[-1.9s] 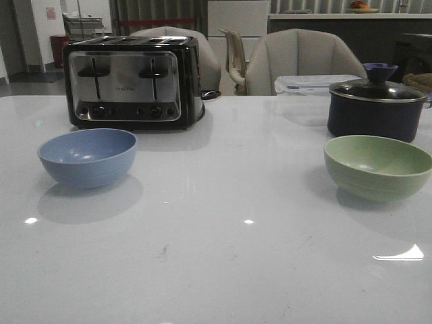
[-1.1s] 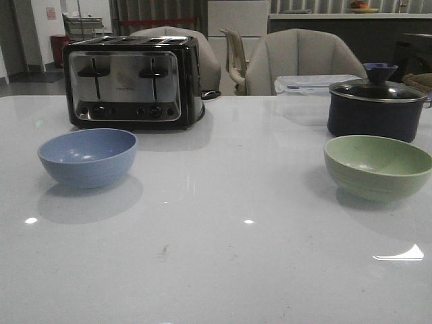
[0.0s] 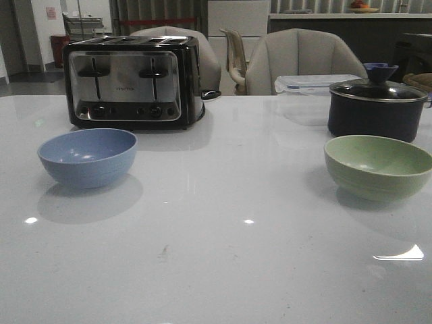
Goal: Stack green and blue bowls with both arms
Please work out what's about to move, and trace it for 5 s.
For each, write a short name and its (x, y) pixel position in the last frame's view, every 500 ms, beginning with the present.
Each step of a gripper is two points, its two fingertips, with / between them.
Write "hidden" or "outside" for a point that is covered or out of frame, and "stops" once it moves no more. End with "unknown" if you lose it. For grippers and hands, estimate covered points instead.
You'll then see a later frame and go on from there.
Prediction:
green bowl: (379, 167) (379, 167) (379, 167) (379, 167) (379, 167) (381, 167) (335, 154) (246, 204) (227, 216) stops
robot's right gripper: outside outside outside outside (409, 171)/outside (419, 175)/outside (386, 139)/(400, 140) (273, 197)/(287, 197) (256, 181)/(287, 177) (348, 130)/(384, 120) (392, 136)/(429, 124)

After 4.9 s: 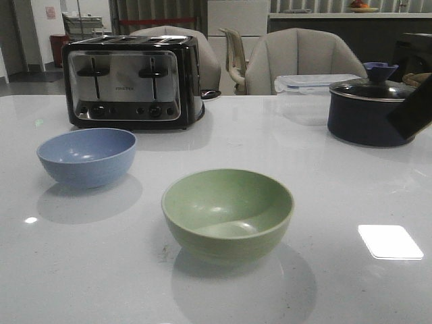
blue bowl: (87, 158) (87, 158) (87, 158) (90, 158) (91, 94) (184, 114) (224, 179) (227, 194) stops
robot's left gripper: outside outside/(37, 134) (38, 160)/(76, 162) (51, 165)/(65, 166) (46, 101)/(55, 101) (143, 97)/(152, 98) (195, 165)/(203, 167) (180, 142)/(216, 151) (83, 30)/(120, 33) outside outside
robot's right gripper: (392, 136)/(429, 124) (392, 136)/(429, 125) (392, 136)/(429, 125) (392, 136)/(429, 124) (392, 136)/(429, 124) (392, 136)/(429, 124) (392, 136)/(429, 124) (392, 136)/(429, 124) (392, 136)/(429, 124) (400, 136)/outside outside

